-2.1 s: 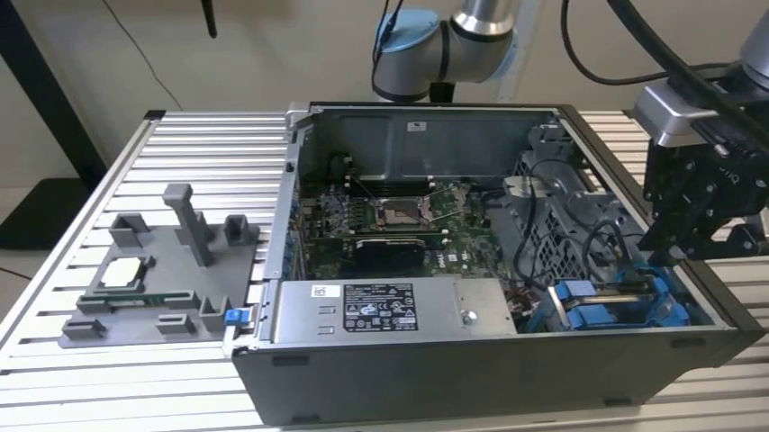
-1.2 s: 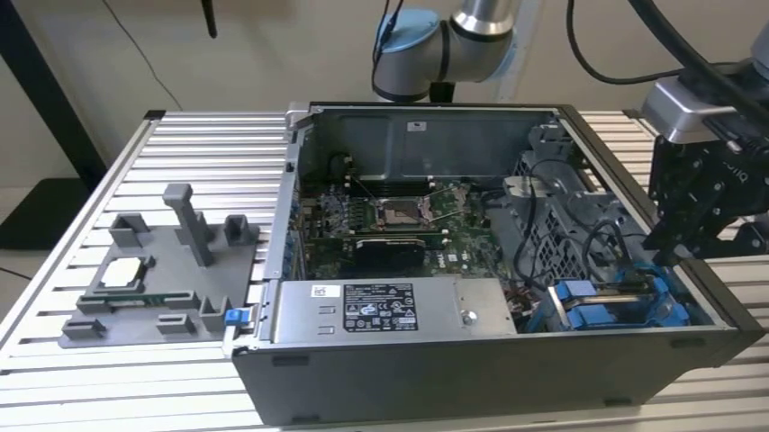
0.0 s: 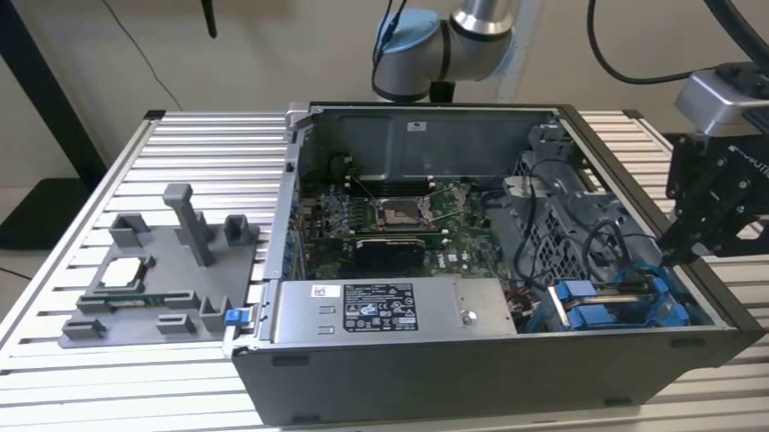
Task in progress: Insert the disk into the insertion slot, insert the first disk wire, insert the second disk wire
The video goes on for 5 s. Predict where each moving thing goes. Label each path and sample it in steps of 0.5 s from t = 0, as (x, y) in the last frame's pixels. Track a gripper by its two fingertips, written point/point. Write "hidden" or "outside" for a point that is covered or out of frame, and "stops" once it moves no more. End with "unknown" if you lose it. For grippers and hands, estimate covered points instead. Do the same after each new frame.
black disk cable: (604, 239) (604, 239) (604, 239) (604, 239) (604, 239) (604, 238) (602, 235) (600, 232) (595, 226) (587, 223) (579, 224)
gripper: (657, 212)/(715, 285) (663, 214)/(721, 287) (664, 213)/(720, 287) (663, 214)/(716, 288) (661, 215)/(711, 289) (673, 255)/(673, 255) (671, 249)/(671, 249) (666, 240)/(666, 240) (659, 231)/(659, 231) (642, 229)/(642, 229) (621, 230)/(621, 230)

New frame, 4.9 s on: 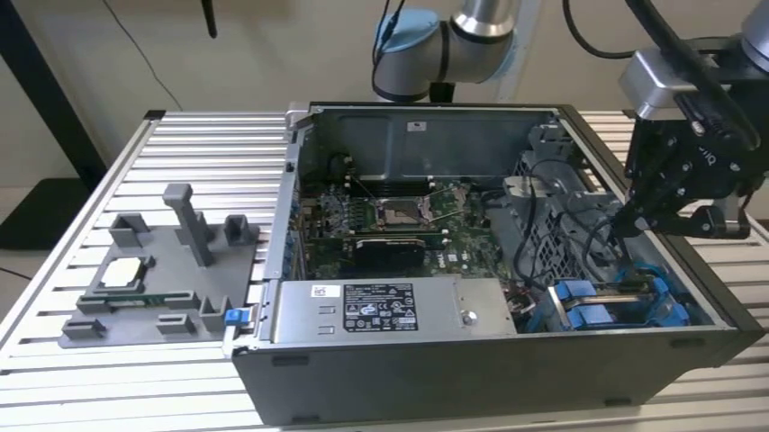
black disk cable: (579, 222) (580, 231) (579, 238) (577, 242) stops
gripper: (624, 229)/(624, 229) (624, 245)/(624, 245) (628, 266)/(628, 266) (620, 272)/(620, 272) (613, 270)/(613, 270) (615, 269)/(615, 269) (620, 271)/(620, 271) (625, 279)/(625, 279) stops

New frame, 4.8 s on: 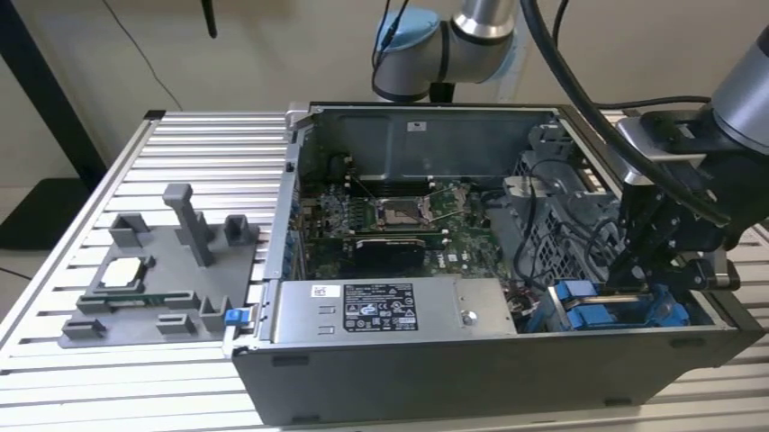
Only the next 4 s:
gripper: (623, 277)/(623, 277) (625, 276)/(625, 276) (626, 277)/(626, 277) (625, 277)/(625, 277) (625, 278)/(625, 278) (624, 279)/(624, 279) (618, 263)/(636, 296) (615, 231)/(657, 309) (623, 219)/(667, 297)

